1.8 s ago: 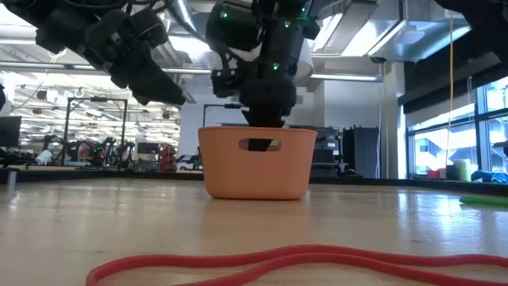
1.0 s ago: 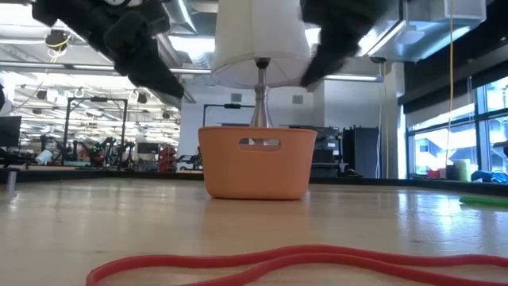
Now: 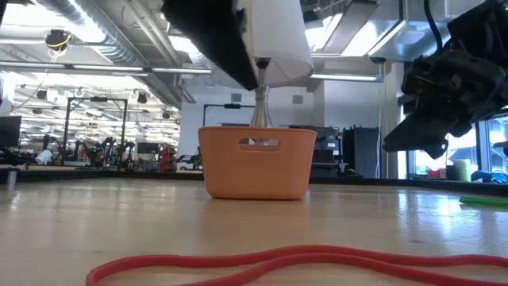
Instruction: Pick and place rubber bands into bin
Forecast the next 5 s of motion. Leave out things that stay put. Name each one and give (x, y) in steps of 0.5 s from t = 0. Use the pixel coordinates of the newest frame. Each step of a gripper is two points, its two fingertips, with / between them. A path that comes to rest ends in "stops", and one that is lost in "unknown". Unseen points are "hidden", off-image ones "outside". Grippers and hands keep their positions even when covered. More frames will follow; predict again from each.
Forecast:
red rubber band: (306, 269) (306, 269) (306, 269) (309, 258) (313, 201) (272, 116) hidden hidden hidden hidden hidden
robot's left gripper: (253, 89)/(251, 86) (274, 144)/(272, 141) (242, 255)/(238, 263) (237, 284)/(237, 284) (245, 94)/(245, 94) (240, 13)/(240, 13) (245, 102)/(245, 102) (248, 190)/(249, 190) (258, 140)/(261, 138) (254, 79)/(258, 74) (224, 95)/(223, 91)
robot's right gripper: (384, 143)/(383, 149) (396, 140)/(393, 147) (397, 134)/(394, 141) (397, 133)/(394, 140) (397, 132)/(394, 140) (397, 133)/(394, 140) (397, 133)/(394, 140) (398, 135)/(395, 142) (398, 136)/(395, 143) (397, 139)/(393, 144) (394, 145)/(391, 149)

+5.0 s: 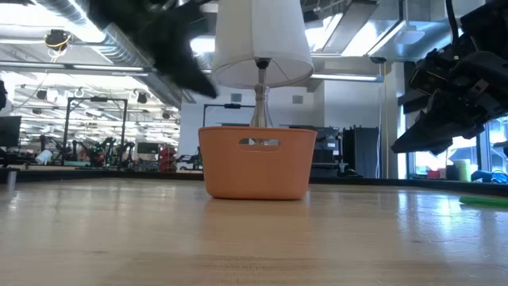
green rubber band: (489, 202) (489, 202) (489, 202) (489, 202) (489, 202) (489, 202) (489, 202) (489, 202) (488, 201) (450, 140) (350, 74)
robot's left gripper: (220, 96)/(219, 92) (160, 109)/(157, 106) (141, 102)/(135, 98) (137, 74)/(131, 69) stops
robot's right gripper: (394, 146)/(391, 150) (396, 148)/(392, 152) (393, 143)/(391, 149) (394, 146)/(392, 151) (396, 149)/(394, 154) (420, 155)/(419, 155) outside outside (506, 215)/(506, 214) (473, 146)/(473, 146) (343, 45)/(343, 45)

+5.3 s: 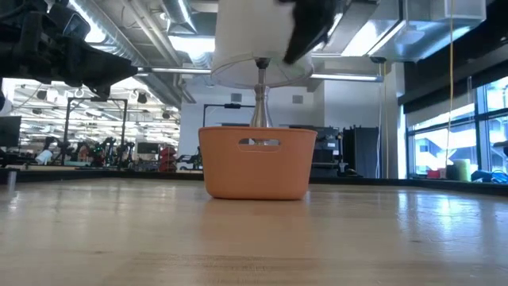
robot's right gripper: (287, 63)/(287, 63) (260, 170)/(260, 170) (255, 171)/(256, 171) (256, 120)/(259, 123) (328, 102)/(332, 108) (500, 125)/(501, 129) outside outside outside outside outside

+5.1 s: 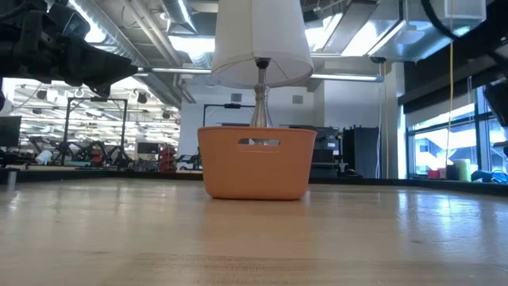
green rubber band: hidden hidden (435, 90) (338, 70) hidden hidden hidden hidden hidden hidden hidden
robot's right gripper: outside outside outside (324, 52)/(324, 52) (240, 116)/(240, 116) (244, 186)/(244, 186) (234, 156)/(238, 157) (249, 74)/(254, 79) (356, 37)/(356, 41) outside outside

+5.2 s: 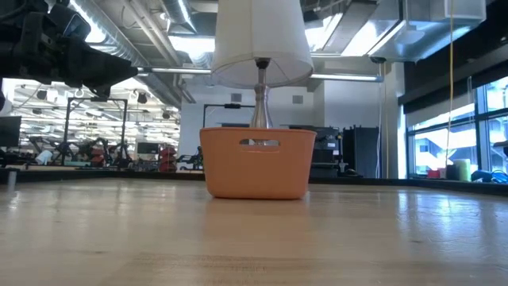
robot's right gripper: outside outside (489, 39)/(489, 39) outside (251, 60)/(251, 60) (246, 175)/(246, 175) (246, 140)/(249, 142) (266, 118)/(268, 121) (322, 110)/(321, 113) (382, 89)/(382, 90) (399, 47)/(398, 47)

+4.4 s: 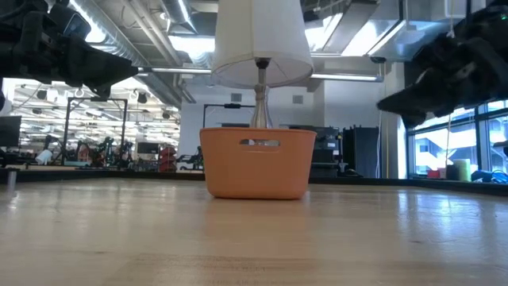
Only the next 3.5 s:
robot's right gripper: (379, 105)/(376, 107) (396, 50)/(395, 51) (405, 49)/(404, 49) (402, 67)/(402, 67) (403, 73)/(401, 74) stops

